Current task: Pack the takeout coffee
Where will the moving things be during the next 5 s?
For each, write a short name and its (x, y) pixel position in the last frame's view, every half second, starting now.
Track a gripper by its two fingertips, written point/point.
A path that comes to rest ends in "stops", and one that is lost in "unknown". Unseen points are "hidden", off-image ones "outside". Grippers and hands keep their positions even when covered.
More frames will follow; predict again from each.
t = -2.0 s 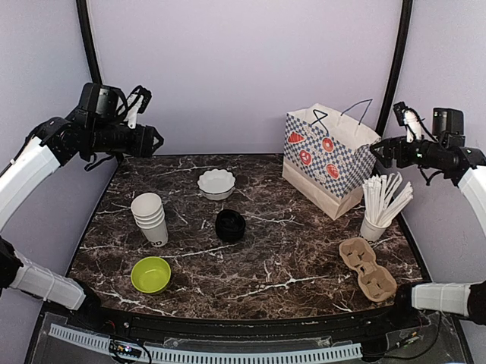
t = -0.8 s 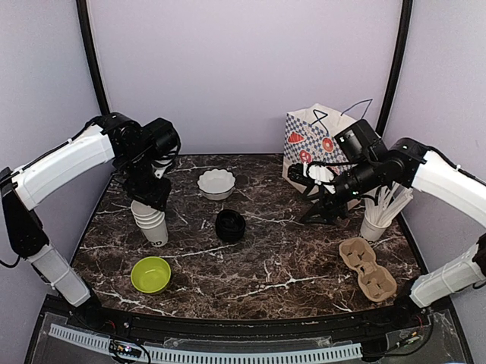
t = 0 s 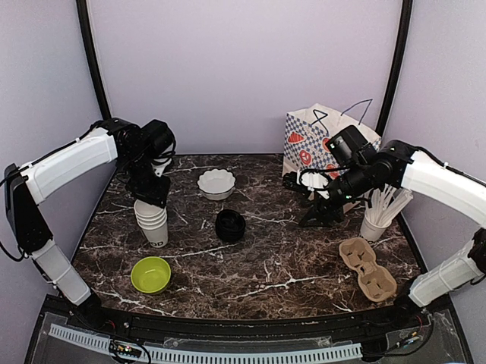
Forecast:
stack of white paper cups: (153, 224) (151, 223) (145, 222) (131, 208) (123, 190) (128, 193) (125, 193) (122, 193) stops
white paper cup: (151, 215) (149, 215) (142, 214) (127, 200) (118, 184) (124, 186) (122, 181) (118, 163) (165, 160) (231, 238) (247, 257)
robot's left gripper: (152, 202)/(164, 206) (153, 207)/(162, 209) (151, 207)/(152, 207) (117, 183)/(117, 183) (126, 173)/(127, 173) (133, 174)/(134, 175) (134, 171)/(135, 172) (125, 154)/(125, 154) (172, 148)/(173, 148) (229, 237)/(229, 238) (251, 265)/(251, 266)
robot's right gripper: (300, 225)/(301, 207) (300, 225)/(300, 208) (300, 225)/(301, 208) (299, 227)/(299, 211) (299, 227)/(299, 211) (297, 228)/(298, 213) (294, 227)/(295, 211) (294, 227)/(295, 210) (296, 207)/(299, 190) (311, 184)/(319, 169) (312, 185)/(321, 170)

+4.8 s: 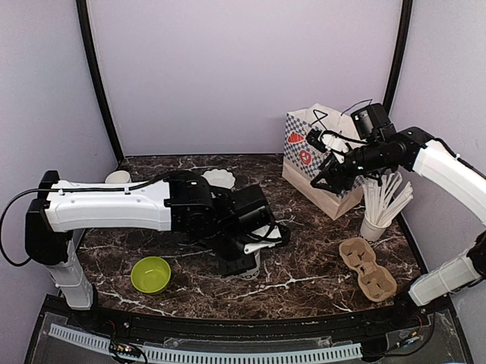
black cup lid: hidden hidden (230, 222) (230, 222) (230, 222) (230, 221) (232, 207) (238, 171) (241, 156) (244, 149) (247, 147)
robot's left gripper: (246, 262)/(246, 263) (254, 264)/(255, 273) (219, 183)/(233, 193) (207, 206)/(223, 212) (210, 212)/(221, 217) (214, 215)/(221, 218) (219, 206)/(222, 207) (227, 172)/(230, 172) (234, 156)/(235, 156) (240, 145)/(241, 145) (243, 146)/(244, 146)
robot's right gripper: (312, 184)/(321, 169) (311, 186)/(319, 171) (309, 188)/(316, 173) (309, 190)/(315, 175) (309, 191)/(315, 176) (311, 193)/(317, 178) (311, 194)/(317, 178) (295, 163)/(303, 149) (270, 147)/(271, 151) (261, 150)/(259, 159) (256, 150)/(253, 162)

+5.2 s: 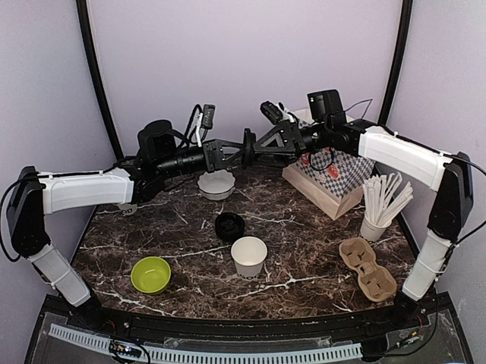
white paper cup: (249, 256) (249, 256) (249, 256) (249, 256) (249, 256) (253, 256) (261, 254) stops
black cup lid: (248, 148) (251, 149) (259, 163) (268, 190) (272, 212) (273, 219) (272, 228) (269, 240) (264, 239) (259, 245) (260, 244)
robot's left gripper: (246, 149)/(246, 149) (249, 151)/(250, 151) (226, 161)/(236, 163) (205, 249)/(211, 253) (217, 269)/(222, 273) (239, 267)/(244, 271) (223, 251)/(232, 257) (200, 237)/(210, 243) (198, 240)/(209, 246) (199, 241)/(209, 248) (208, 237)/(222, 242)
robot's right gripper: (255, 149)/(252, 162) (254, 147)/(251, 158) (261, 166)/(265, 164) (271, 202)/(273, 184) (277, 223)/(277, 202) (278, 227)/(277, 206) (278, 241)/(275, 219) (276, 249)/(272, 227) (270, 250)/(266, 228) (269, 253)/(265, 227) (270, 241)/(269, 213)

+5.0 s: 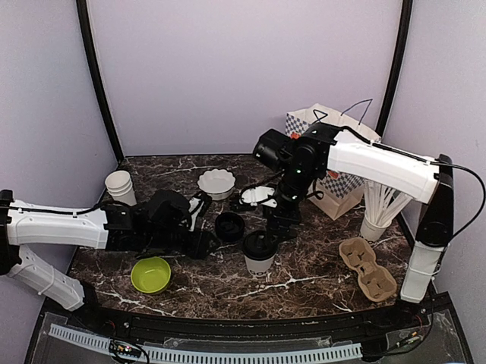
robot's left gripper: (205, 238)/(219, 244) (228, 242)/(242, 244) (232, 235)/(243, 235) (242, 238)/(252, 238) (243, 238)/(250, 238) (242, 234)/(251, 234) (230, 232)/(243, 234) (228, 224)/(240, 226) (236, 227)/(247, 229) (229, 238)/(238, 240) (239, 253)/(247, 258)
robot's right gripper: (270, 244)/(267, 216) (289, 244)/(294, 232) (281, 249)/(284, 245) (277, 249)/(280, 247) (276, 251)/(279, 251) (274, 249)/(278, 249) (275, 244)/(279, 241) (275, 244)/(281, 239) (274, 230)/(281, 225) (276, 235)/(282, 231) (276, 236)/(281, 231)

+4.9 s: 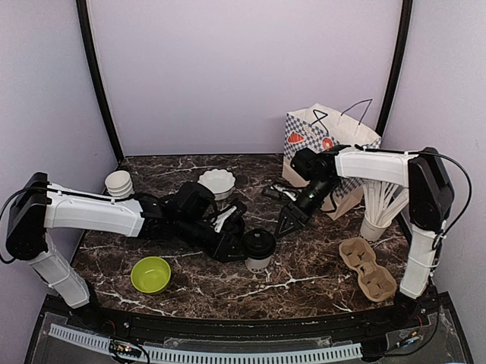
robot's left gripper: (238, 252)/(246, 256) (238, 261)/(246, 267) (236, 228)/(246, 232) (244, 232)/(253, 234) (243, 234)/(249, 234) (241, 233)/(247, 233) (239, 231)/(246, 231) (238, 231)/(246, 231) (239, 231)/(247, 231) (239, 231)/(247, 231) (233, 229)/(245, 229)
robot's right gripper: (276, 236)/(282, 232) (271, 230)/(277, 226) (279, 242)/(285, 235) (271, 255)/(276, 247) (267, 253)/(275, 245) (268, 251)/(278, 245) (272, 240)/(282, 235) (273, 232)/(285, 225) (265, 247)/(272, 237) (262, 251)/(271, 240) (263, 249)/(273, 236)

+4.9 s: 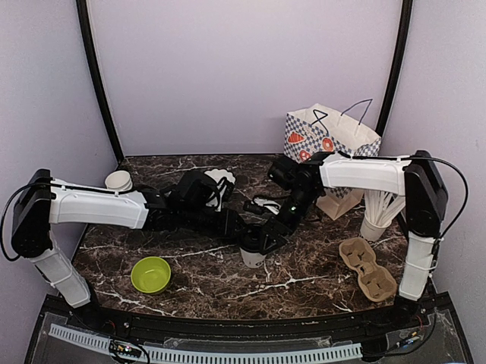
white paper cup: (254, 246) (254, 246) (254, 245) (254, 245) (254, 244) (253, 238) (214, 203) (175, 177) (165, 179) (164, 182) (163, 183)
black cup lid: (254, 237) (254, 237) (254, 236) (254, 235) (254, 234) (253, 227) (213, 191) (173, 166) (164, 168) (162, 171) (161, 171)
robot's left gripper: (236, 230)/(246, 230) (236, 202)/(251, 207) (239, 193)/(254, 213) (245, 218)/(254, 242) (249, 223)/(257, 245) (251, 219)/(259, 238) (209, 171)/(225, 186) (165, 160)/(184, 166) (155, 166)/(174, 169) (151, 161)/(171, 164) (143, 155)/(163, 158)
robot's right gripper: (262, 252)/(273, 240) (283, 233)/(286, 216) (313, 203)/(311, 182) (313, 200)/(313, 183) (311, 203)/(310, 187) (311, 205)/(311, 188) stops

